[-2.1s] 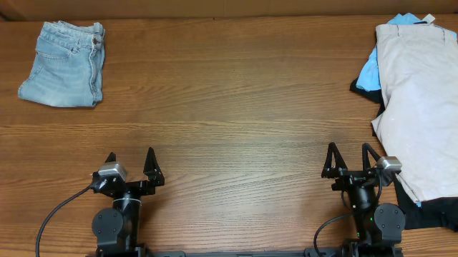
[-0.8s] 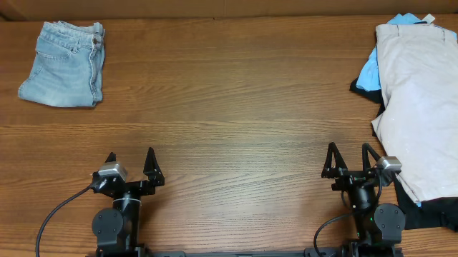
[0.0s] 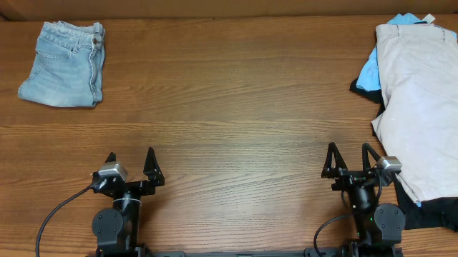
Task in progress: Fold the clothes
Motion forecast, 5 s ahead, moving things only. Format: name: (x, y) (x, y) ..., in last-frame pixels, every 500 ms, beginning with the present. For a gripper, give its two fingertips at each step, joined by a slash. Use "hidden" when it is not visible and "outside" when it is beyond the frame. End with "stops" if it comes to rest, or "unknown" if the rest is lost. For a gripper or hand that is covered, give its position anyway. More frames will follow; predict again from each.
robot's left gripper: (115, 154)/(151, 149) (115, 154)/(151, 149) (120, 152)/(156, 150) (116, 148)/(154, 148) (107, 131)/(150, 132) (114, 102)/(154, 103) (126, 104)/(162, 105) (126, 104)/(162, 106) (126, 104)/(162, 106) (126, 100)/(162, 102) (125, 99)/(161, 101)
robot's right gripper: (330, 146)/(363, 146) (330, 146)/(363, 146) (327, 148)/(360, 145) (334, 145)/(373, 140) (348, 124)/(393, 120) (332, 73)/(370, 77) (417, 58)/(450, 77) outside outside outside outside

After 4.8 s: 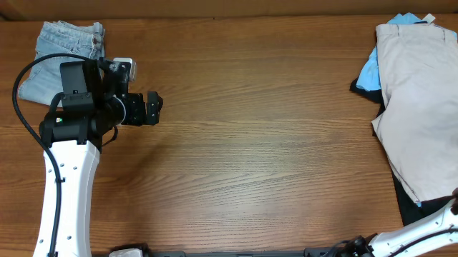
beige shorts: (424, 107) (422, 106) (372, 104) (285, 129) (278, 133) stops
robot's left gripper: (125, 99)/(161, 101) (123, 97)/(160, 99) (72, 100)/(110, 92) (68, 101)/(106, 94) (81, 97)/(119, 94) (85, 102)/(122, 99) stops
robot's right gripper: outside (427, 63)/(427, 63) (238, 94)/(238, 94) (179, 136)/(195, 130) (254, 98)/(279, 104) (244, 117)/(268, 125) (249, 121)/(271, 130) (253, 125)/(274, 133) (251, 125)/(258, 127) (249, 119)/(250, 119) (240, 109)/(240, 109)

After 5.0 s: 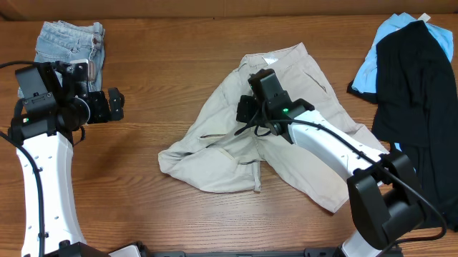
beige shorts: (276, 132) (275, 131) (273, 130) (266, 130) (262, 129) (259, 127) stops
robot's left gripper: (86, 102)/(123, 98) (86, 101)/(123, 98) (86, 101)/(123, 98) (86, 101)/(123, 98) (88, 101)/(124, 97) (88, 101)/(124, 97) (87, 99)/(124, 95) (81, 105)/(121, 100) (85, 127)/(125, 120) stops
robot's right gripper: (240, 109)/(240, 109) (226, 104)/(226, 104) (215, 101)/(215, 101) (198, 80)/(198, 80) (181, 64)/(181, 64) (163, 72)/(187, 72) (188, 64)/(220, 64) (214, 82)/(251, 80) (226, 102)/(265, 97) (220, 119)/(258, 112) (219, 138)/(254, 130)

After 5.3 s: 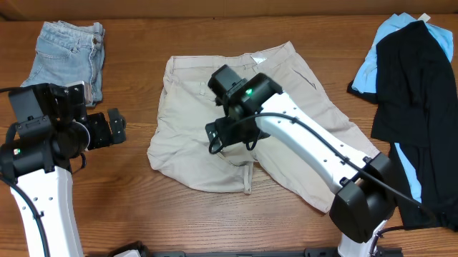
beige shorts: (256, 126) (256, 126) (256, 126) (256, 126) (256, 127) (255, 129) (248, 138) (248, 138) (248, 138) (248, 138) (240, 135)
robot's left gripper: (86, 130)/(124, 121) (87, 132)/(126, 123) (82, 128)/(123, 121) (85, 128)/(125, 120) (85, 126)/(124, 119) (80, 116)/(120, 110) (79, 115)/(120, 108) (81, 111)/(121, 105) (176, 65)/(207, 82) (225, 85)/(248, 105) (220, 85)/(244, 103)
robot's right gripper: (214, 149)/(248, 138) (207, 163)/(238, 148) (195, 155)/(220, 139) (198, 158)/(216, 146) (205, 157)/(205, 157) (190, 180)/(190, 180) (180, 245)/(192, 226) (208, 156)/(228, 147) (267, 107)/(291, 110) (273, 105)/(299, 109) (273, 105)/(301, 109)

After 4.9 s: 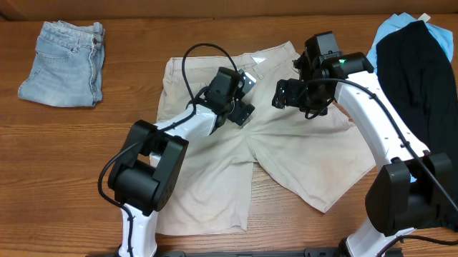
beige shorts: (248, 138) (209, 121) (184, 121) (182, 121) (182, 121) (182, 121) (186, 122) (191, 122) (194, 123) stops
robot's left gripper: (222, 87)/(245, 106) (169, 85)/(199, 88) (129, 87)/(162, 85) (116, 41)/(155, 37) (115, 42)/(155, 38) (116, 42)/(155, 39) (126, 45)/(164, 44) (127, 41)/(165, 41) (128, 41)/(165, 43) (124, 42)/(162, 44) (120, 45)/(158, 47)
robot's right gripper: (273, 105)/(300, 109) (272, 104)/(301, 108) (270, 101)/(298, 106) (232, 138)/(260, 134) (243, 164)/(268, 160) (259, 139)/(268, 138) (266, 140)/(275, 140) (299, 115)/(308, 118) (285, 107)/(304, 110) (220, 176)/(243, 164) (195, 170)/(216, 155)

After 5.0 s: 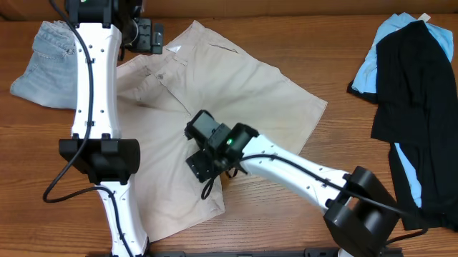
beige shorts: (195, 123) (195, 123) (195, 123) (195, 123) (197, 124) (207, 123) (246, 113) (254, 111) stops
robot's left gripper: (120, 45)/(158, 47) (115, 46)/(153, 47) (115, 47)/(153, 48) (115, 47)/(153, 48) (115, 48)/(153, 49) (115, 48)/(153, 49) (115, 47)/(153, 50) (158, 65)/(185, 69) (191, 86)/(207, 91) (183, 96)/(196, 99) (183, 95)/(197, 98)
robot's right gripper: (195, 170)/(216, 155) (195, 169)/(209, 162) (199, 169)/(217, 164) (203, 165)/(221, 161) (214, 165)/(214, 165) (248, 154)/(248, 154) (305, 119)/(305, 119) (298, 86)/(319, 90) stops

